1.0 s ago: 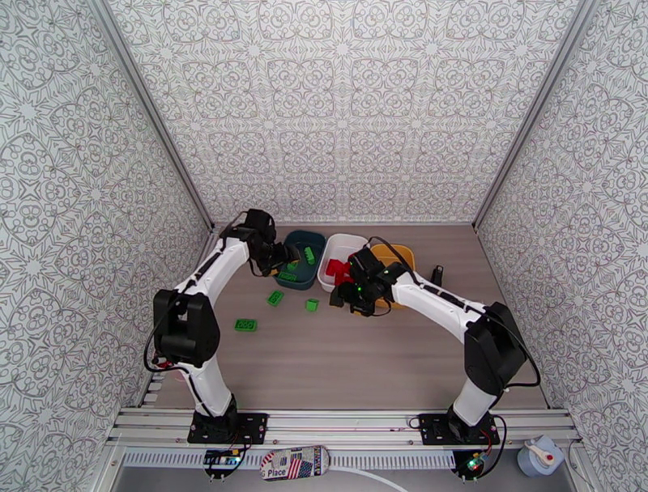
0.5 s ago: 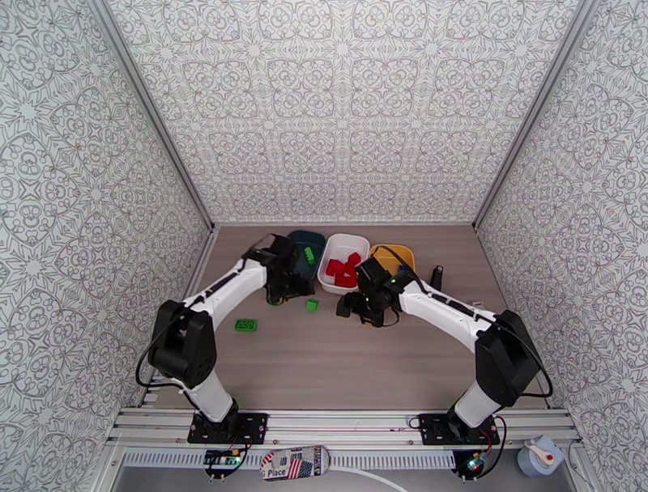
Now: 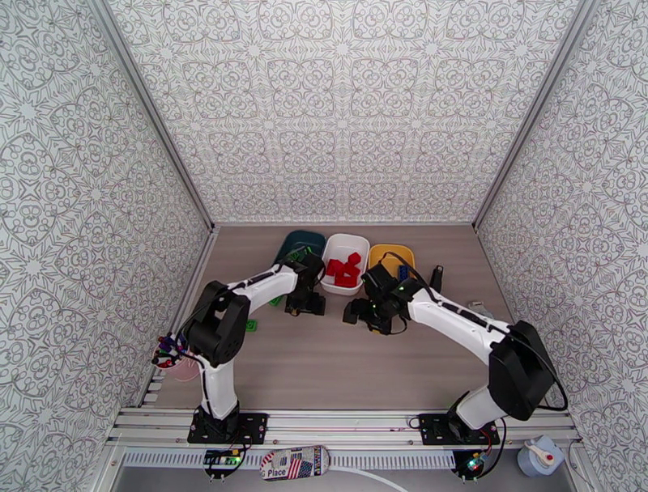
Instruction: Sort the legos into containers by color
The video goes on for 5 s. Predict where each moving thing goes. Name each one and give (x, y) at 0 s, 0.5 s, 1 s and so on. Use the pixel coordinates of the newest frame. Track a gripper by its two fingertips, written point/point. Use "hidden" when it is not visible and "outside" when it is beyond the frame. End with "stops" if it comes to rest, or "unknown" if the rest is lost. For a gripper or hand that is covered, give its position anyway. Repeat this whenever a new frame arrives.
small square green lego: hidden (312, 305) (313, 306) (306, 295) (299, 277) (304, 261) stops
large rectangular green lego: (246, 325) (246, 325) (246, 325) (246, 325) (246, 325) (246, 325) (246, 325) (246, 325) (246, 325) (251, 312) (259, 289)
left gripper: (320, 312)/(296, 315) (322, 306)/(303, 308) (321, 308)/(304, 308) (312, 296)/(298, 298) (301, 274)/(287, 281) (296, 259)/(274, 274) (272, 286)/(252, 306) (259, 311)/(244, 333) (254, 315)/(242, 335) (256, 304)/(246, 321) (263, 282)/(252, 297)
right gripper: (348, 322)/(376, 331) (353, 325)/(381, 335) (353, 324)/(380, 334) (338, 308)/(367, 320) (322, 285)/(351, 298) (332, 274)/(360, 290) (338, 288)/(370, 297) (334, 309)/(362, 305) (333, 310)/(360, 305) (332, 305)/(360, 303) (331, 295)/(360, 299)

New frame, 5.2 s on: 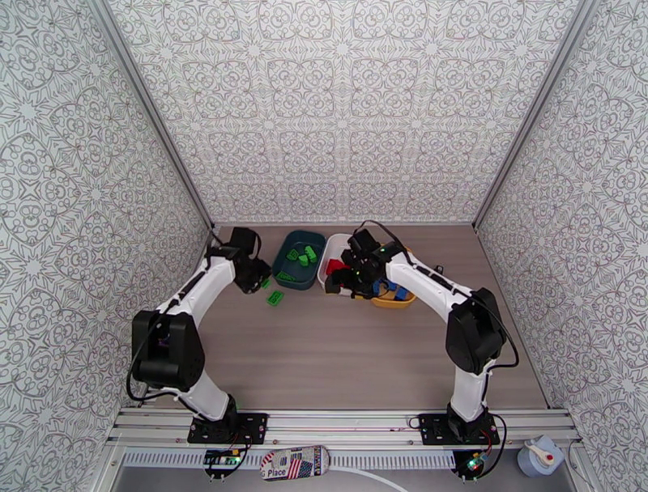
large rectangular green lego: (262, 280) (297, 269) stops
narrow rectangular green lego: (275, 298) (275, 298) (275, 298) (275, 298) (275, 298) (277, 294) (281, 286) (286, 277) stops
left gripper: (266, 273)/(255, 288) (300, 251)/(279, 263) (288, 276)/(263, 287) (282, 295)/(254, 302) (283, 301)/(260, 302) (284, 296)/(267, 295) (289, 280)/(269, 282) (294, 265)/(271, 269) (282, 271)/(258, 271) (266, 282)/(241, 277) (250, 292)/(224, 282)
right gripper: (331, 292)/(360, 298) (339, 292)/(367, 304) (338, 302)/(365, 314) (336, 311)/(363, 323) (332, 312)/(361, 324) (333, 309)/(361, 321) (337, 305)/(366, 317) (341, 302)/(371, 314) (364, 299)/(397, 307) (391, 295)/(428, 301) (419, 291)/(460, 294)

